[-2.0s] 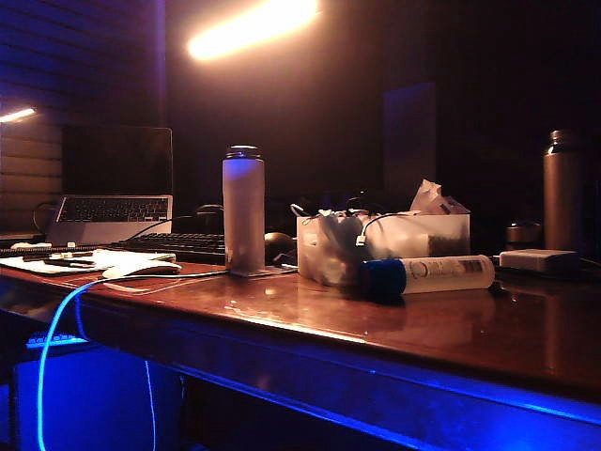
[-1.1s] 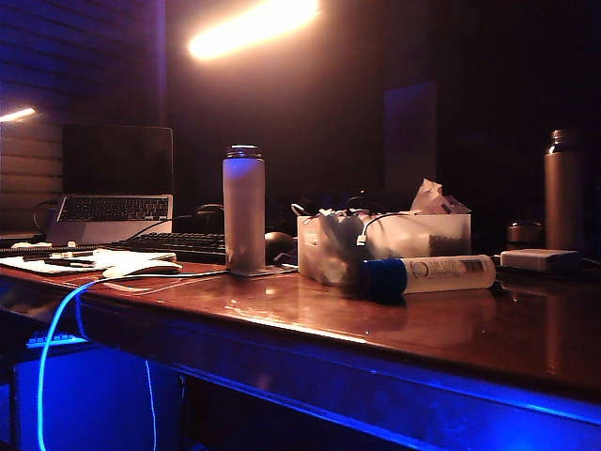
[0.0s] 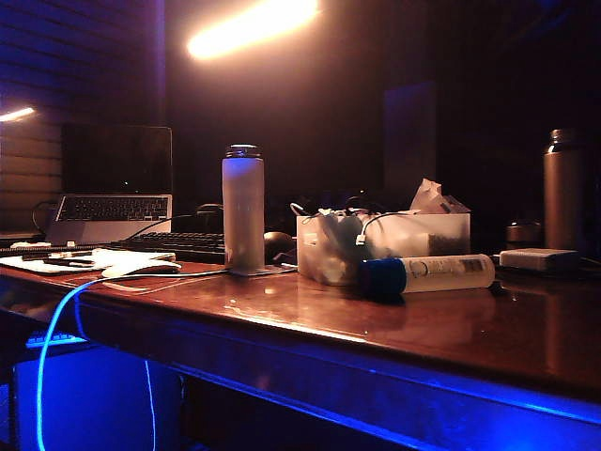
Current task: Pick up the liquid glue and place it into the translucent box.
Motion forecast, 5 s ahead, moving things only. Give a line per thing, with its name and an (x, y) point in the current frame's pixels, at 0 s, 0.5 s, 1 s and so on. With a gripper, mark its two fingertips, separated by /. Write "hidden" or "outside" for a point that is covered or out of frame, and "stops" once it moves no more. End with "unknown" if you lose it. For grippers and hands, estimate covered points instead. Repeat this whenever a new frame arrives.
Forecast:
liquid glue bottle with blue cap: (428, 276) (428, 276) (428, 276) (428, 276) (428, 275) (432, 255) (429, 213) (410, 181) (402, 216) (400, 226) (400, 226)
black robot gripper: outside (435, 217)/(429, 212) (431, 227)/(425, 220) (434, 269)/(425, 246) (413, 283)/(408, 265) (409, 264)/(406, 252) (406, 224)/(402, 215) (395, 189)/(389, 182) (398, 199)/(381, 189) (404, 111)/(393, 103) outside

